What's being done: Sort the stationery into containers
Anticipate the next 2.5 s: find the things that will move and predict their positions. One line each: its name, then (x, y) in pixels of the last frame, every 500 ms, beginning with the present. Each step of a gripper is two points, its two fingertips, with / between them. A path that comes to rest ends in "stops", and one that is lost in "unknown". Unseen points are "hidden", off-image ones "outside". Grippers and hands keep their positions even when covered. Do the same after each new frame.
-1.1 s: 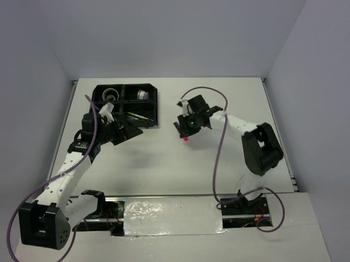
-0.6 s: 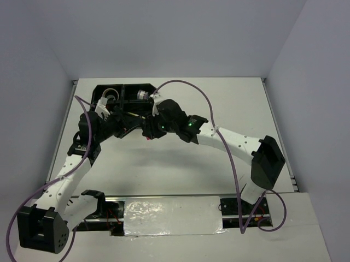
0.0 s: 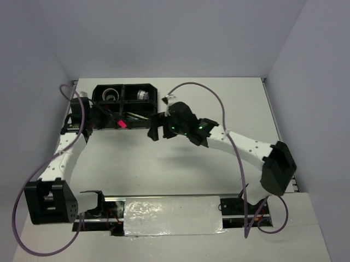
black highlighter with pink cap: (116, 118) (102, 106) (109, 118) stops
robot's left gripper: (115, 116)/(116, 115) (99, 108)/(103, 102) (92, 106)/(104, 93) (80, 135)/(100, 128) (78, 141)/(98, 135) (81, 141)/(101, 136)
robot's right gripper: (149, 134)/(165, 129) (168, 131)/(185, 127) (181, 129)/(199, 125) (229, 129)/(250, 127) (238, 141)/(259, 140) (239, 142)/(260, 141)

